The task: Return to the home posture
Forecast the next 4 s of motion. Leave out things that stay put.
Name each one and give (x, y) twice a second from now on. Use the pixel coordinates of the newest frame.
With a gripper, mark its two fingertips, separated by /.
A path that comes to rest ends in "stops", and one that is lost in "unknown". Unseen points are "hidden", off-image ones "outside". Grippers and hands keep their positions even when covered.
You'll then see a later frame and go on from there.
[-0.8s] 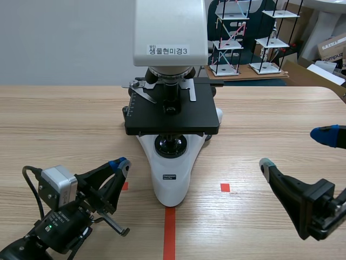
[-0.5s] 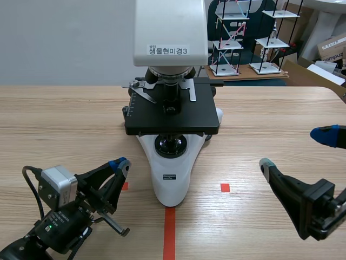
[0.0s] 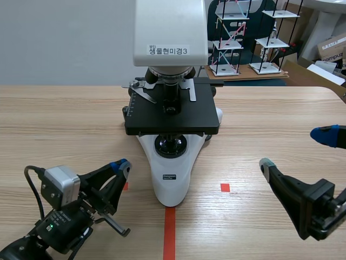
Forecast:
robot's left gripper: (128, 174)/(128, 174) (113, 180)/(113, 180) (60, 179)/(60, 179) (10, 150)/(48, 195) (3, 160)/(44, 211) stops

